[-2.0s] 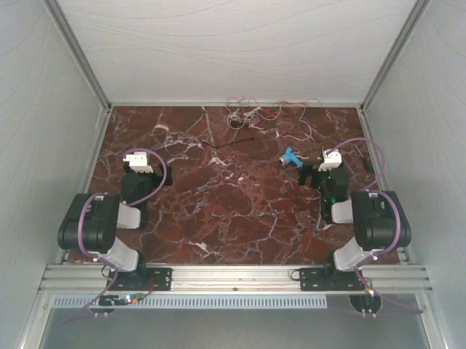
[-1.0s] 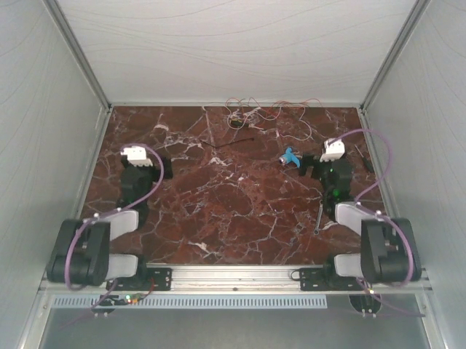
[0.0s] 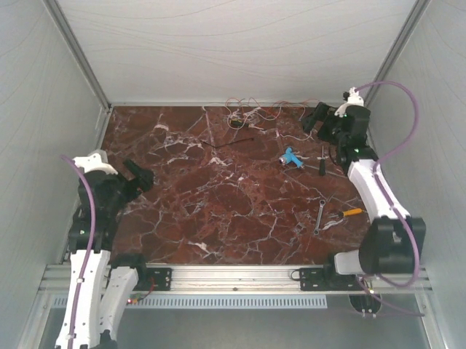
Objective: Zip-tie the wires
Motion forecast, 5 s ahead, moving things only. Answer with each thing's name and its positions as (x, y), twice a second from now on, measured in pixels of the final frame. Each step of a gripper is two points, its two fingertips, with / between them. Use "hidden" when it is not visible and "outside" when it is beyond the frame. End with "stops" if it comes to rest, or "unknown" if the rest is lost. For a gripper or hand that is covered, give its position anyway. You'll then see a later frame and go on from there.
red wire: (261, 110) (261, 110) (261, 110) (261, 110) (261, 110) (264, 93) (266, 72) (245, 65) (222, 80) (204, 99) (204, 103)
robot's left gripper: (130, 184)/(152, 172) (131, 189)/(153, 176) (131, 190)/(153, 177) (133, 188)/(154, 176) (132, 188)/(154, 176) (130, 189)/(152, 176) (130, 189)/(152, 176) (135, 188)/(156, 176) (175, 183)/(191, 184) (207, 179)/(225, 189) (204, 170)/(225, 183)
robot's right gripper: (302, 120)/(325, 127) (273, 113)/(290, 123) (264, 111)/(271, 128) (267, 102)/(270, 119) (271, 106)/(271, 107) (276, 67)/(276, 68) (268, 17)/(268, 18) outside (196, 50)/(198, 49) (183, 76)/(185, 75) (186, 83)/(188, 82)

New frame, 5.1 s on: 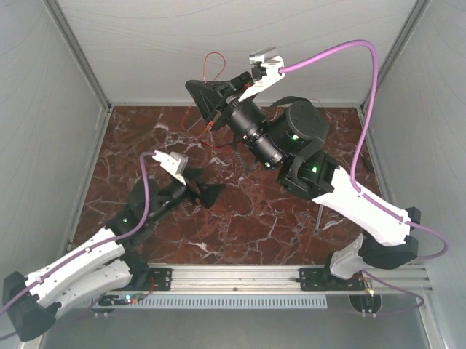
red wire: (204, 104) (199, 109) (215, 118) (227, 156) (230, 187) (228, 199) stops
robot's left gripper: (204, 169)/(225, 183) (218, 164)/(230, 171) (216, 161)/(216, 162) (194, 182)/(194, 182) (192, 193)/(192, 193) (185, 198)/(186, 198) (188, 199)/(189, 199) stops
robot's right gripper: (186, 83)/(188, 82) (184, 87)/(186, 86) (204, 91)/(206, 90) (245, 115)/(247, 115) (267, 161)/(284, 164) (256, 197)/(281, 200) (243, 206)/(265, 201) (249, 203)/(268, 204) (253, 201)/(264, 204) (263, 198)/(265, 198) (260, 196)/(270, 198)

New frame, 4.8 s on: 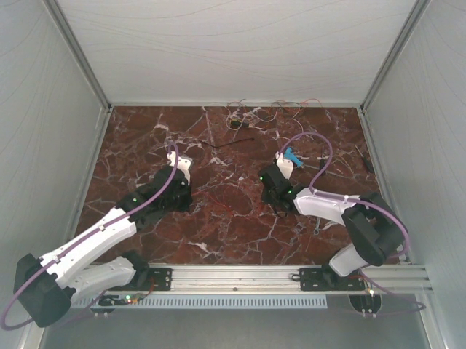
red wire: (226, 201) (226, 201) (226, 201) (229, 201) (229, 199) (225, 196) (210, 194) (198, 196) (194, 197) (202, 197) (217, 195)
robot's left gripper: (192, 200)/(192, 200) (192, 200)/(192, 200) (193, 200)/(193, 200) (193, 200)/(193, 201) (190, 198)/(191, 199) (181, 190)/(182, 190) (140, 175)/(140, 175) (123, 178)/(123, 178) (122, 189)/(122, 188) (144, 192)/(144, 192) (179, 199)/(180, 199)
robot's right gripper: (265, 194)/(267, 195) (257, 199)/(268, 203) (256, 199)/(262, 201) (264, 198)/(265, 199) (276, 179)/(278, 179) (316, 151)/(317, 152) (353, 172)/(354, 174) (347, 190)/(348, 191) (341, 195)/(342, 197) (320, 182)/(321, 183) (245, 178)/(256, 173)

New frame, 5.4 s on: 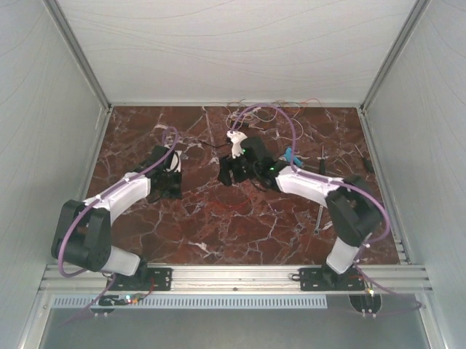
red wire: (221, 194) (221, 193) (219, 186) (219, 185) (217, 187) stops
blue plastic faucet: (291, 158) (291, 158) (291, 158) hidden hidden (301, 161) (301, 161) hidden hidden hidden hidden
robot's left gripper: (181, 198)/(181, 198) (180, 197)/(181, 197) (180, 196)/(180, 196) (161, 197)/(162, 197) (150, 199)/(151, 199) (143, 199)/(162, 196) (145, 196)/(170, 192) (138, 179)/(164, 173) (135, 176)/(161, 169) (138, 176)/(164, 170) (139, 176)/(165, 170)
robot's right gripper: (218, 179)/(232, 172) (200, 185)/(215, 183) (240, 147)/(255, 154) (270, 161)/(285, 171) (276, 169)/(293, 180) (260, 178)/(280, 186) (258, 170)/(279, 176) (249, 144)/(271, 147) (232, 124)/(251, 128) (235, 115)/(249, 121) (238, 116)/(240, 117)

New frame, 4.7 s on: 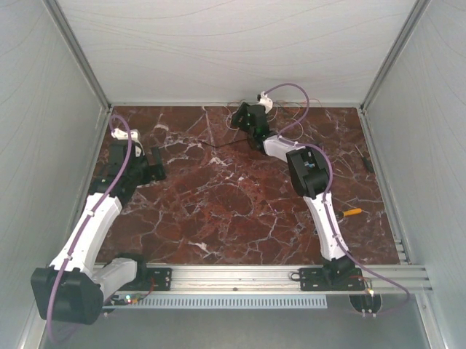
white wire: (264, 121) (263, 119) (262, 113) (261, 91) (263, 60) (261, 60) (258, 71) (260, 74) (258, 85) (259, 96) (253, 108)
orange wire: (303, 111) (303, 111) (302, 111) (294, 111) (285, 116) (281, 119) stops
robot's left gripper: (138, 176)/(164, 170) (140, 176)/(165, 170) (148, 176)/(171, 166) (151, 160)/(168, 140) (154, 157)/(169, 134) (158, 151)/(171, 129) (198, 171)/(210, 168) (226, 158)/(239, 171) (260, 150)/(273, 162) (258, 172)/(259, 172) (204, 154)/(205, 154)
robot's right gripper: (234, 116)/(246, 121) (240, 116)/(241, 116) (242, 96)/(243, 96) (252, 41)/(254, 41) outside outside outside outside outside outside (294, 17)/(295, 17)

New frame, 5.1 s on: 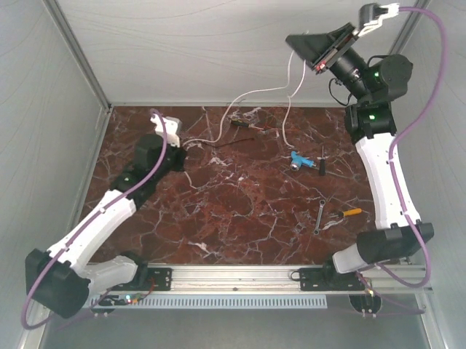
white wire: (251, 111) (233, 145) (237, 190) (233, 214) (233, 218) (233, 220) (231, 220) (228, 219) stops
robot's left gripper: (186, 152)/(187, 152) (147, 149)/(147, 150) (140, 162)/(141, 162) (138, 174)/(139, 174) (141, 183)/(142, 183) (133, 181)/(150, 191) (128, 176)/(152, 187) (124, 168)/(150, 176) (123, 162)/(151, 168) (116, 156)/(146, 158) (111, 151)/(141, 143)
robot's right gripper: (287, 37)/(287, 38) (265, 123)/(266, 124) (269, 192)/(270, 192) (263, 230)/(264, 231) (261, 230)/(263, 230) (258, 229)/(265, 231) (253, 227)/(270, 232) (252, 216)/(270, 220) (250, 208)/(266, 210) (247, 179)/(264, 178) (257, 130)/(281, 129)

